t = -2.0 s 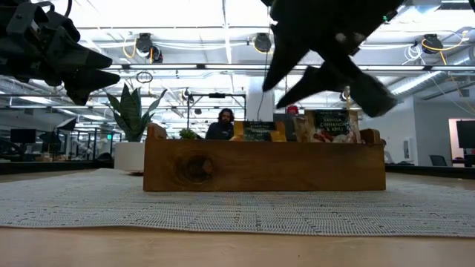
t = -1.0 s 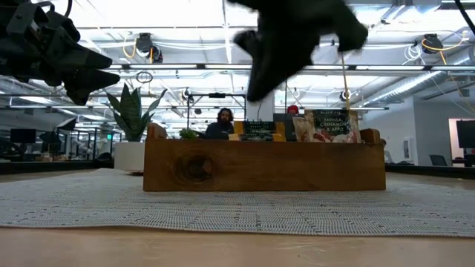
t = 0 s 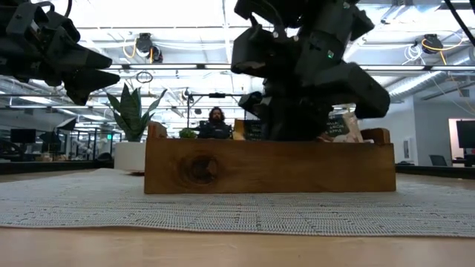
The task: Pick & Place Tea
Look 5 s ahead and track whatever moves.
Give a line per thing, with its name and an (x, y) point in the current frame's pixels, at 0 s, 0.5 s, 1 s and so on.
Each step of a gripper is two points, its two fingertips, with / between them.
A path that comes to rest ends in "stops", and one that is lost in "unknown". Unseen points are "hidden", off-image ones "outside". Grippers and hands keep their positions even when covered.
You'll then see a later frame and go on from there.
yellow mango tea packet: hidden hidden hidden hidden hidden hidden hidden (389, 178) (394, 179) (407, 180) (412, 180)
robot's right gripper: (270, 185)/(270, 185) (256, 156)/(256, 156) (257, 104)/(257, 104) (339, 104)/(337, 102) (352, 161)/(355, 165) (331, 173)/(328, 171) (366, 180)/(363, 171) (357, 155)/(359, 150) (353, 169)/(356, 165) (381, 183)/(381, 186) (369, 157)/(366, 155)

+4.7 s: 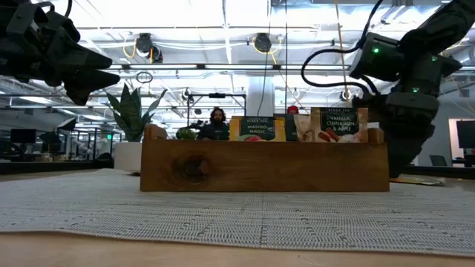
yellow mango tea packet: (413, 180) (411, 180) (410, 180) (411, 179) hidden hidden hidden (454, 185) stops
robot's right gripper: (388, 181)/(388, 183) (359, 130)/(357, 127) (374, 146)/(372, 143) (409, 174)/(408, 174) (367, 176)/(367, 176) (337, 169)/(337, 169) (407, 188)/(407, 188) (443, 170)/(443, 170) (394, 41)/(378, 51) (463, 150)/(412, 142) (473, 186)/(422, 176)

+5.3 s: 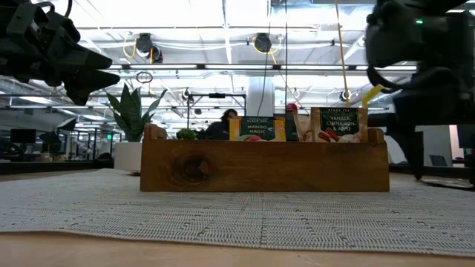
wooden tea box: (264, 164) (264, 164) (264, 164) (264, 164) (261, 164) (255, 164) stops
yellow mango tea packet: (450, 183) (436, 184) (439, 184) (439, 183) (439, 182) (442, 185) (445, 181) (405, 132) (301, 91) (220, 64) (232, 97)
robot's right gripper: (461, 196)/(412, 186) (451, 200)/(427, 196) (441, 197)/(441, 197) (434, 171)/(413, 171) (468, 216)/(413, 206) (463, 204)/(433, 200) (444, 201)/(443, 201) (387, 137)/(387, 137) (290, 4)/(290, 4) (218, 98)/(218, 98) (242, 112)/(242, 112)

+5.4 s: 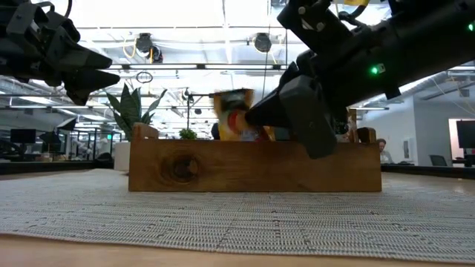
yellow mango tea packet: (240, 124) (241, 138) (241, 143) (240, 144) (240, 143) (239, 144) (239, 142) (238, 134) (238, 137) (239, 140) (240, 142)
robot's right gripper: (245, 121)/(246, 119) (231, 106)/(236, 98) (235, 98)/(233, 98) (231, 115)/(229, 115) (234, 112)/(231, 111) (233, 115)/(230, 113) (236, 121)/(234, 120) (230, 112)/(230, 112) (235, 118)/(235, 118) (237, 118)/(235, 117) (229, 111)/(226, 108)

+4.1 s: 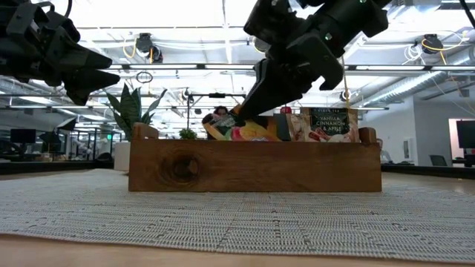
yellow mango tea packet: (238, 138) (239, 140) (241, 142) (241, 144) (241, 143) (243, 133) (252, 131) (251, 143) (251, 144) (251, 143) (250, 149)
robot's right gripper: (235, 119)/(235, 119) (233, 113)/(230, 111) (230, 114)/(228, 111) (234, 114)/(231, 113) (234, 118)/(234, 118) (241, 102)/(241, 102) (269, 105)/(269, 105) (269, 120)/(269, 120) (267, 115)/(267, 115) (256, 98)/(257, 96) (286, 51)/(285, 52)

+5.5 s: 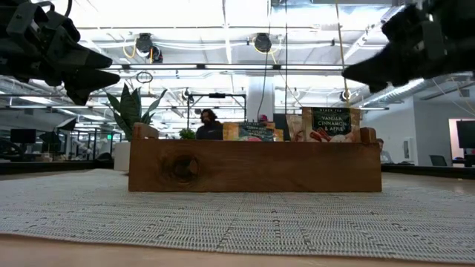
robot's left gripper: (122, 78)/(115, 63) (123, 77)/(115, 62) (124, 60)/(116, 42) (125, 71)/(125, 56) (139, 79)/(146, 66) (176, 123)/(190, 119) (184, 169)/(200, 164) (177, 173)/(193, 175) (180, 176)/(186, 176) (177, 144)/(178, 145) (184, 94)/(184, 94)
robot's right gripper: (338, 71)/(337, 72) (348, 83)/(347, 84) (345, 88)/(345, 88) stops

